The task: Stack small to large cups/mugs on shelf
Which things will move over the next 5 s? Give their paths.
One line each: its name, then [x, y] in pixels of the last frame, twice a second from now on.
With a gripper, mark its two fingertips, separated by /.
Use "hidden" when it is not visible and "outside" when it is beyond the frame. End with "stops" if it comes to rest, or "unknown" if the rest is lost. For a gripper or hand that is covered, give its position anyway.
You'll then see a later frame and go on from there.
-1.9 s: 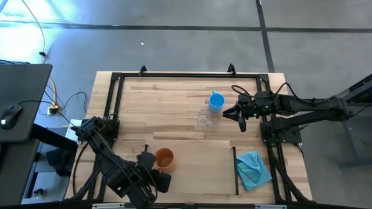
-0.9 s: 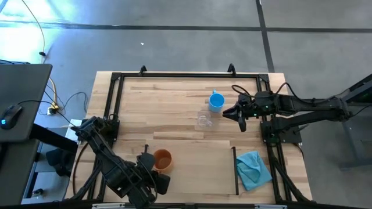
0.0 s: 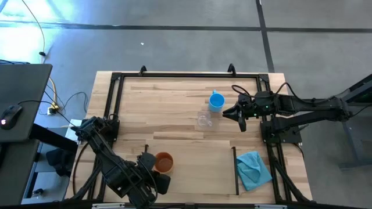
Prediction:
robot's left gripper: [155, 175]/[158, 177] [154, 177]/[159, 180] [159, 180]/[164, 182] [155, 178]/[160, 181] [157, 180]/[162, 183] [157, 179]/[162, 182] [163, 180]/[168, 183] [164, 179]/[169, 182] [162, 178]/[167, 181] [165, 168]/[170, 171] [166, 160]/[170, 164]

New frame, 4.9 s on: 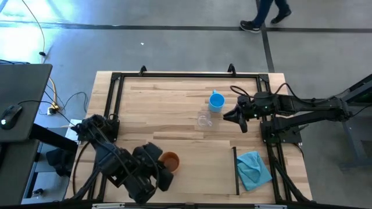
robot's left gripper: [164, 164]/[169, 167] [172, 129]/[175, 135] [155, 91]/[160, 96] [157, 90]/[162, 96] [158, 92]/[163, 97] [159, 93]/[164, 98] [161, 97]/[166, 102] [161, 97]/[166, 102] [161, 98]/[166, 103] [161, 100]/[166, 105] [160, 104]/[165, 110]
robot's right gripper: [223, 118]/[223, 116] [218, 127]/[218, 125] [216, 109]/[217, 107] [226, 90]/[227, 88] [220, 93]/[221, 92] [220, 93]/[221, 91] [222, 94]/[223, 93] [222, 97]/[224, 95] [222, 98]/[223, 97] [223, 100]/[225, 98] [222, 105]/[223, 104]

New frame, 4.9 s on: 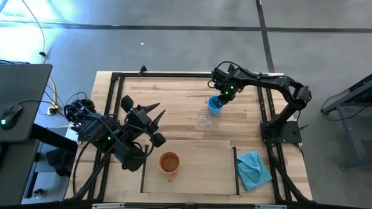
blue mug: [215, 105] [214, 108] [214, 109] [214, 110] [215, 112] [218, 116] stops
robot's right gripper: [222, 104]/[224, 102] [220, 106]/[222, 104] [216, 101]/[217, 95] [214, 101]/[213, 96] [212, 108]/[211, 103] [211, 106]/[210, 101] [215, 108]/[214, 102] [212, 108]/[211, 103] [211, 106]/[213, 101] [210, 105]/[213, 101] [211, 108]/[215, 104]

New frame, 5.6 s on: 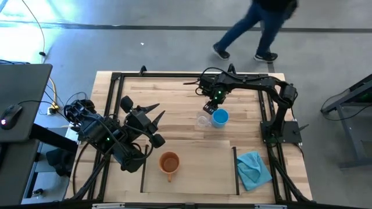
blue mug: [220, 118] [220, 118] [224, 113] [223, 111] [221, 108] [220, 106] [223, 109] [221, 110] stops
robot's right gripper: [212, 109]/[215, 105] [212, 110]/[215, 106] [215, 106]/[215, 105] [214, 106]/[214, 106] [212, 104]/[212, 104] [208, 100]/[208, 100] [211, 105]/[211, 104] [211, 106]/[211, 103] [209, 106]/[210, 104] [208, 108]/[210, 103] [209, 106]/[211, 101]

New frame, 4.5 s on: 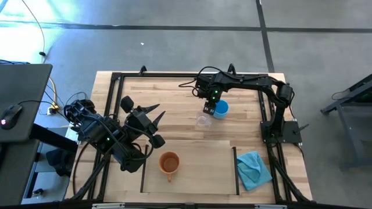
robot's right gripper: [208, 108]/[210, 103] [209, 106]/[211, 101] [212, 106]/[215, 100] [213, 108]/[217, 102] [216, 115]/[220, 109] [214, 114]/[217, 109] [214, 112]/[217, 107] [213, 111]/[215, 107] [216, 109]/[216, 108] [222, 108]/[222, 108] [221, 112]/[222, 108]

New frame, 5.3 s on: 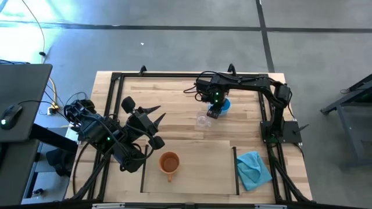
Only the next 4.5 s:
robot's right gripper: [217, 114]/[219, 109] [214, 111]/[217, 107] [212, 106]/[215, 103] [213, 105]/[214, 104] [218, 106]/[218, 106] [217, 107]/[218, 104] [216, 105]/[217, 103] [217, 104]/[217, 104] [221, 105]/[221, 105] [223, 103]/[223, 103]

